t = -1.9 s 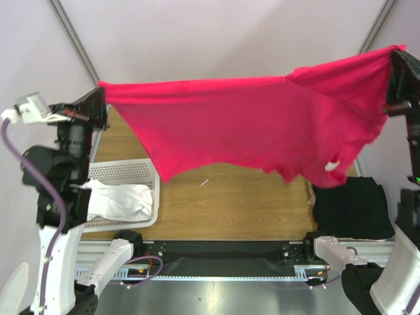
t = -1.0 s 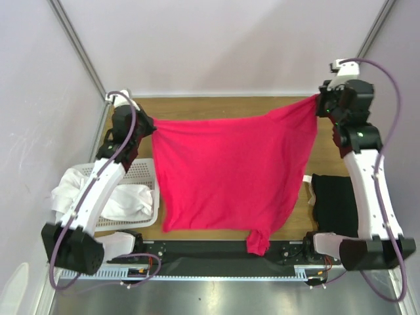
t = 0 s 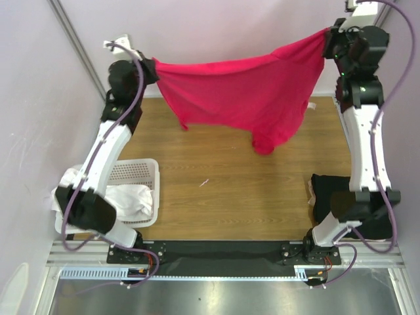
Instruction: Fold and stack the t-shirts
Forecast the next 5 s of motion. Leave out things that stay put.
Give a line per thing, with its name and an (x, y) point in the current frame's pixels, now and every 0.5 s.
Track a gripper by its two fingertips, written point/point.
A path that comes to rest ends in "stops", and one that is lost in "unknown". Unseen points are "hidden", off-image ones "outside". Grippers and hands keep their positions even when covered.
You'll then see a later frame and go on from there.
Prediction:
red t-shirt: (248, 93) (253, 108) (262, 118) (271, 125) (267, 145) (269, 153) (256, 159) (242, 161) (241, 157) (240, 153) (240, 150)
robot's left gripper: (153, 61)/(153, 61) (126, 59)/(126, 59) (123, 69)/(123, 69) (119, 82)/(119, 82) (110, 93)/(110, 93) (110, 96)/(110, 96) (152, 117)/(152, 117) (164, 119)/(164, 119) (167, 110)/(167, 110) stops
robot's right gripper: (328, 31)/(328, 31) (374, 30)/(374, 30) (401, 45)/(401, 45) outside outside outside (366, 102)/(366, 102) (332, 113)/(332, 113) (314, 106)/(314, 106) (303, 93)/(303, 93) (301, 90)/(301, 90)

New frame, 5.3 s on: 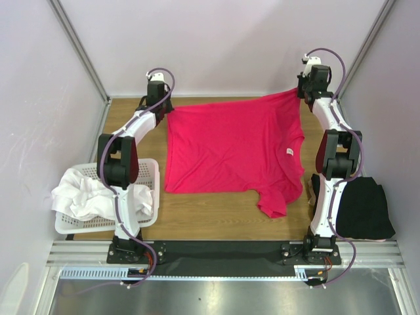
robot's left gripper: (167, 106)/(167, 106) (171, 104)/(171, 104) (170, 107)/(170, 107) (166, 103)/(172, 103) (156, 106)/(173, 101) (179, 160)/(190, 159) (173, 177)/(182, 176) (171, 177)/(178, 176) (168, 177)/(176, 176) stops
robot's right gripper: (300, 90)/(300, 90) (302, 92)/(302, 92) (301, 94)/(301, 94) (301, 94)/(301, 94) (290, 91)/(310, 94) (287, 131)/(306, 139) (289, 177)/(301, 183) (287, 192)/(297, 198) (286, 198)/(296, 203) (295, 203)/(295, 203) (305, 210)/(305, 210)

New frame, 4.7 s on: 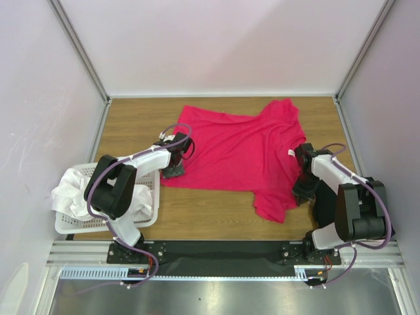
red t-shirt: (240, 154) (241, 159) (241, 159) (241, 159) (243, 157) (244, 161) (243, 166) stops
robot's left gripper: (168, 177)/(175, 176) (167, 179)/(175, 178) (180, 120)/(195, 119) (174, 123)/(185, 119) (185, 142)/(191, 140) (182, 155)/(186, 154) (177, 162)/(182, 161) (171, 120)/(181, 117) (170, 127)/(181, 123) (170, 129)/(181, 126) (167, 131)/(179, 128)
robot's right gripper: (299, 204)/(299, 204) (300, 195)/(311, 202) (299, 134)/(308, 141) (298, 143)/(302, 146) (303, 138)/(304, 139) (303, 144)/(304, 144) (303, 150)/(307, 152) (291, 105)/(305, 110) (287, 121)/(300, 125) (284, 117)/(296, 120) (281, 117)/(288, 119)

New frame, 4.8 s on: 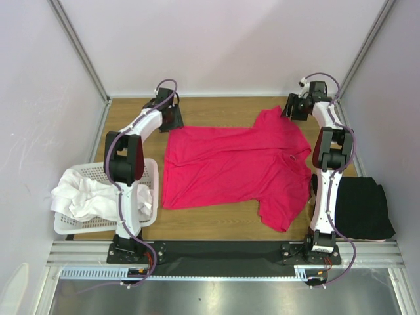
red t-shirt: (243, 167) (243, 167) (243, 167) (243, 167) (243, 167) (242, 146) (240, 113) (239, 103) (251, 139) (249, 163) (241, 173)
robot's left gripper: (169, 131)/(180, 128) (167, 134)/(178, 131) (169, 134)/(180, 130) (170, 129)/(180, 126) (174, 127)/(174, 127) (175, 104)/(175, 104) (163, 71)/(163, 71) (129, 67)/(129, 67) (102, 102)/(102, 102) (122, 125)/(122, 125) (157, 129)/(157, 129)
robot's right gripper: (281, 117)/(290, 119) (286, 119)/(286, 119) (283, 119)/(283, 119) (283, 119)/(283, 119) (283, 118)/(283, 118) (289, 92)/(289, 92) (308, 50)/(308, 50) (336, 43)/(336, 43) (389, 68)/(389, 68) (371, 97)/(371, 97) (317, 108)/(317, 108)

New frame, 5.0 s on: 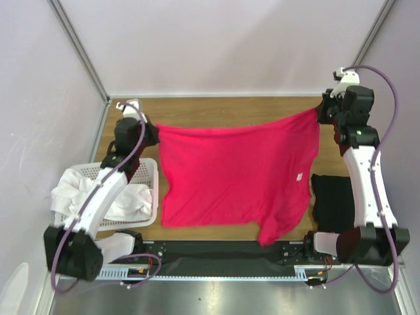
red t-shirt: (241, 173) (241, 165) (239, 154) (239, 152) (239, 154) (239, 157) (240, 162) (240, 165) stops
robot's left gripper: (157, 129)/(157, 129) (168, 117)/(168, 117) (169, 109)/(169, 109) (169, 108)/(169, 108) (168, 108)/(168, 108) (168, 117)/(168, 117) (166, 124)/(166, 124) (167, 133)/(167, 133) (160, 132)/(178, 137) (169, 98)/(186, 98) (173, 141)/(186, 137)
robot's right gripper: (317, 108)/(317, 108) (299, 107)/(299, 107) (298, 92)/(298, 92) (298, 90)/(298, 90) (296, 97)/(296, 97) (298, 106)/(298, 106) (300, 116)/(300, 116) (302, 129)/(302, 129) (295, 133)/(310, 136) (287, 113)/(304, 119) (281, 119)/(298, 127)

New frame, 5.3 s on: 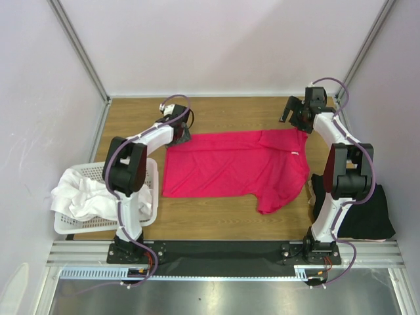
robot's left gripper: (171, 144)/(184, 140) (168, 136)/(179, 131) (167, 140)/(175, 136) (167, 142)/(173, 139) (170, 142)/(170, 142) (170, 140)/(170, 140) (170, 141)/(170, 141) (168, 141)/(168, 141) (165, 142)/(167, 142) (177, 127)/(185, 125) (188, 137)/(195, 135)
robot's right gripper: (281, 121)/(297, 128) (286, 122)/(302, 130) (285, 121)/(301, 130) (285, 122)/(301, 130) (257, 118)/(263, 120) (235, 135)/(239, 136) (214, 130)/(219, 131) (210, 135)/(214, 136) stops

